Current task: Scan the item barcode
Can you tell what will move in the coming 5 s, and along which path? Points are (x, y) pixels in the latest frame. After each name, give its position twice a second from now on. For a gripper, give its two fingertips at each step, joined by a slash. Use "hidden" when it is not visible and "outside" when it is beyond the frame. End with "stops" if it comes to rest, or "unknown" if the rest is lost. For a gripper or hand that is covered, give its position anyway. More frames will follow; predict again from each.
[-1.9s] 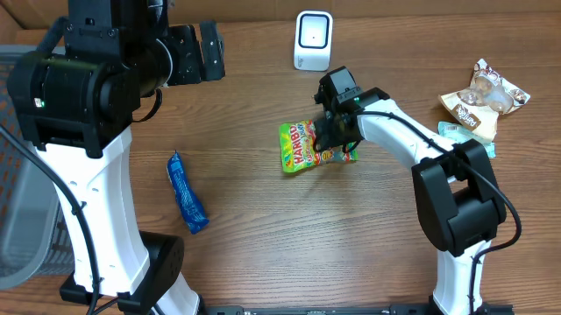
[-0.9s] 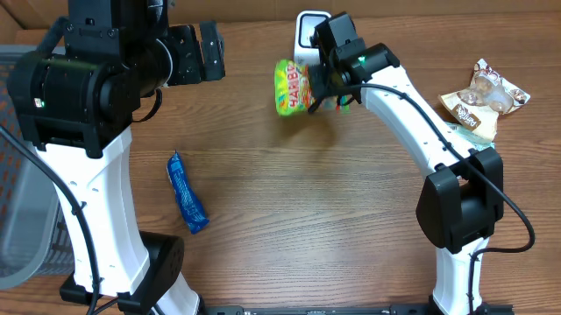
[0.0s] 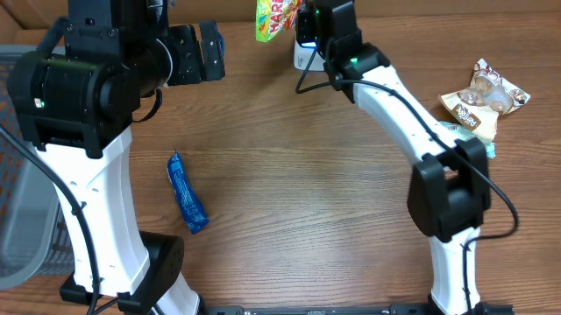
green Haribo candy bag: (288, 10) (286, 19) (289, 20) (291, 26) (303, 63) (372, 68) (491, 123) (520, 131) (527, 127) stops
robot's right gripper: (310, 5)/(311, 5) (306, 19)/(306, 19) (310, 21)/(310, 21) (312, 27)/(312, 27) (317, 63)/(317, 63) (421, 66)/(421, 66) (493, 107)/(510, 120) (451, 72)/(480, 96) (312, 85)/(346, 91) (206, 167)/(237, 146) (182, 206)/(207, 174)

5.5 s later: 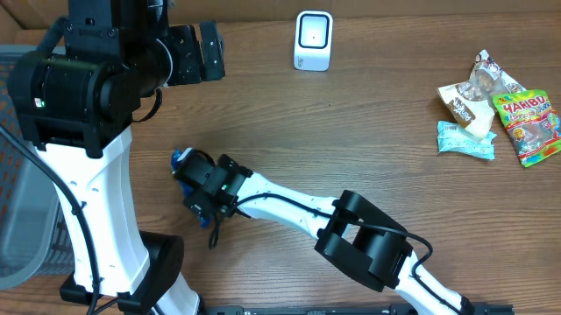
dark blue snack bar: (190, 188) (202, 185) (215, 181) (222, 177) (240, 165) (298, 123) (327, 76) (336, 57) (337, 49) (333, 34) hidden
robot's right gripper: (200, 200)/(225, 170) (240, 180)/(272, 164) (232, 168)/(256, 148) (216, 200)/(231, 182) (239, 180)/(239, 180) (306, 124)/(306, 124) (337, 85)/(337, 85) (346, 76)/(346, 76) (348, 73)/(348, 73) (328, 45)/(328, 45) (340, 19)/(340, 19)

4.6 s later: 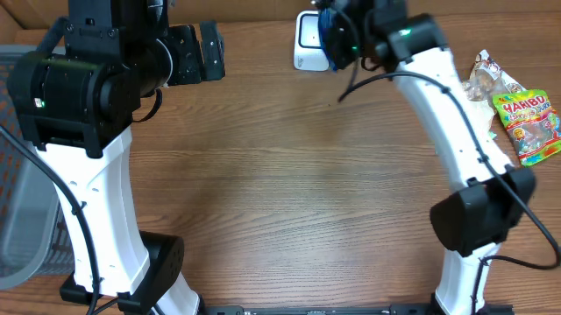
dark blue snack bar: (331, 31) hidden (313, 13) (318, 13) (334, 16) (348, 22) (362, 28) (411, 54) (490, 100) (479, 113) (479, 113)
robot's right gripper: (333, 36)/(333, 36) (339, 16)/(339, 16) (336, 22)/(336, 21) (349, 16)/(349, 16) (352, 23)/(352, 22) (350, 32)/(350, 32) (316, 85)/(316, 85) (462, 51)/(462, 51) (473, 98)/(489, 111) (470, 59)/(493, 75) (447, 123)/(494, 122)

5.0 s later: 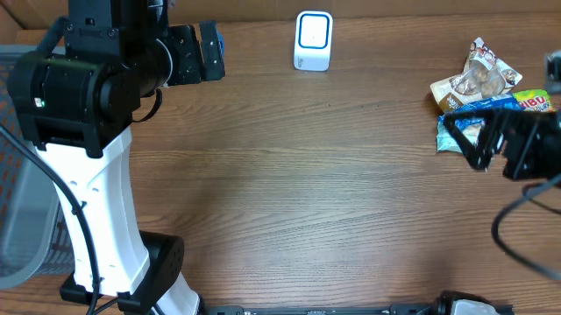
robot's left gripper: (158, 54)/(219, 44) (158, 54)/(219, 44) (158, 54)/(219, 44) (158, 54)/(219, 44) (158, 54)/(219, 44) (158, 54)/(219, 44) (158, 54)/(219, 44) (164, 52)/(223, 43) (166, 99)/(218, 97) (148, 163)/(197, 159) (150, 179)/(200, 178)
robot's right gripper: (447, 123)/(494, 122) (472, 113)/(534, 108) (446, 107)/(518, 76) (402, 181)/(452, 161) (398, 190)/(445, 170) stops

